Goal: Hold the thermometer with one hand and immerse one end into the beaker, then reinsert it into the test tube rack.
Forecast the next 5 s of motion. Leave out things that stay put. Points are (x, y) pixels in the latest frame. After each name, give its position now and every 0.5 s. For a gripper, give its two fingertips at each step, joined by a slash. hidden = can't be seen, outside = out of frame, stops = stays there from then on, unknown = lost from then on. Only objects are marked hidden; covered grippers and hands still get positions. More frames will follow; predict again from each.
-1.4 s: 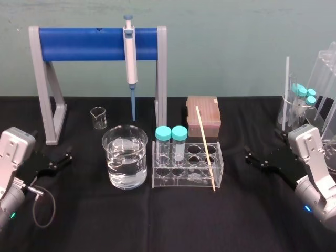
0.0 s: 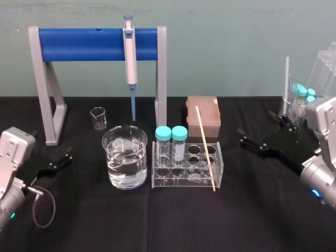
robot's right gripper: (238, 130)/(267, 115) (212, 123)/(239, 111) (197, 126)/(224, 117) (193, 127)/(221, 119) (190, 128)/(218, 120) (191, 124)/(219, 117) (189, 124)/(217, 117) (191, 124)/(214, 118) (198, 122)/(207, 120) (202, 122)/(205, 121) (201, 121)/(203, 120)

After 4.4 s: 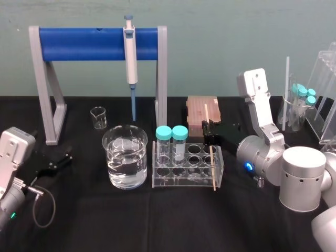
thin wooden stick (thermometer): (211, 148) (209, 146) (211, 141) (214, 133) (216, 115) (205, 86) (164, 69) (123, 83) (118, 102) (118, 110) (119, 114)
robot's right gripper: (202, 122)/(205, 121) (201, 121)/(203, 120) (204, 116)/(206, 115) (207, 111)/(209, 110) (211, 91)/(214, 91) (205, 58)/(208, 58) (155, 38)/(157, 37) (112, 58)/(114, 57) (106, 77)/(108, 76) (106, 86)/(108, 85) (107, 90)/(109, 89)

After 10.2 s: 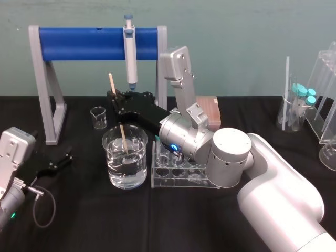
thin wooden stick (thermometer): (119, 115) (119, 115) (120, 111) (121, 105) (137, 76) (165, 88) (192, 99) (214, 110) (214, 118) (210, 125) (207, 132)
robot's right gripper: (107, 93)/(110, 92) (107, 93)/(109, 92) (107, 93)/(109, 92) (109, 83)/(111, 82) (125, 51)/(128, 50) (182, 40)/(184, 40) (212, 69)/(214, 69) (210, 83)/(213, 83) (209, 90)/(212, 90) (206, 100)/(208, 99) (199, 107)/(201, 106)

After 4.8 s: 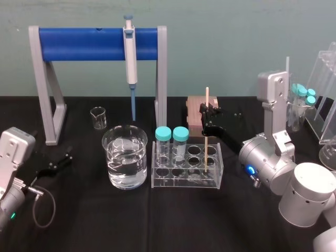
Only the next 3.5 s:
thin wooden stick (thermometer): (206, 130) (208, 136) (207, 137) (207, 137) (204, 137) (204, 149) stops
robot's right gripper: (201, 104)/(203, 104) (201, 111)/(203, 111) (200, 113)/(203, 112) (201, 113)/(203, 112) (197, 113)/(205, 111) (190, 114)/(211, 108) (182, 101)/(211, 94) (242, 64)/(276, 68)

